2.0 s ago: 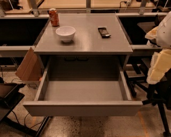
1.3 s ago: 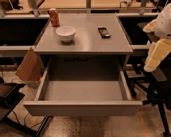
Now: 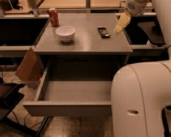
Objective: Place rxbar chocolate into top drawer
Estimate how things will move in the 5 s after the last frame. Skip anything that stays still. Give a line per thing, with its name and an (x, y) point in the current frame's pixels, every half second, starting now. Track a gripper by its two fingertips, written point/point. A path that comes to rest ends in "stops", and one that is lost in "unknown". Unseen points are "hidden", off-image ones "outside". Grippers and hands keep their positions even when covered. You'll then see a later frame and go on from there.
robot gripper: (115, 33)/(130, 15) (114, 30)/(131, 14) (106, 30)/(127, 16) (95, 30)/(120, 23) (91, 31)/(117, 26) (94, 34)/(117, 27) (97, 36)/(121, 32) (98, 34)/(121, 33) (98, 35)/(121, 33) (100, 35)/(119, 33) (103, 35)/(117, 32)

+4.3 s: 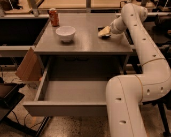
robot gripper: (99, 35)/(120, 33) (102, 35)/(118, 33) (105, 35)/(115, 32) (104, 34)/(116, 32) (99, 34)/(120, 33) (97, 32)/(121, 30) (97, 28)/(120, 24) (95, 29)/(119, 26) (94, 29)/(118, 27) (94, 29)/(116, 30) (94, 28)/(116, 31)

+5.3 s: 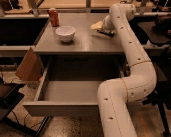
black rxbar chocolate bar: (106, 32) (106, 32) (106, 32) (106, 32) (104, 32) (103, 32) (103, 32) (103, 32) (105, 30) (110, 28) (113, 28)
robot gripper: (92, 28)/(115, 31) (91, 29)/(114, 32) (91, 30)/(113, 32) (91, 32)/(112, 33) (92, 33)/(109, 33) (94, 33)/(105, 31) (96, 32)/(102, 31) (97, 32)/(101, 30) (99, 29)/(103, 28) (105, 24)/(108, 24) (108, 23)/(111, 22)

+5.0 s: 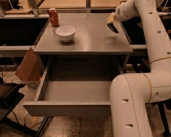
black rxbar chocolate bar: (113, 28) (114, 27) (114, 24) (112, 22) (112, 23) (112, 23) (111, 29) (111, 37) (111, 42) (110, 44) (107, 47)
robot gripper: (108, 23)/(111, 22) (109, 21)/(112, 21) (108, 19)/(112, 19) (107, 17)/(110, 17) (106, 18)/(110, 18) (106, 19)/(109, 18) (104, 24)/(108, 23) (104, 32)/(108, 31) (105, 37)/(108, 36) (103, 40)/(107, 39) (100, 43)/(104, 43)

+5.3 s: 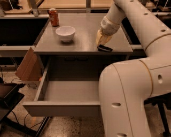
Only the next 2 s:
black rxbar chocolate bar: (105, 49) (103, 55) (102, 63) (100, 70) (99, 76)
robot gripper: (98, 45)/(102, 45) (98, 50)/(101, 50) (96, 58)/(100, 57) (94, 65)/(98, 64) (93, 72)/(96, 71)

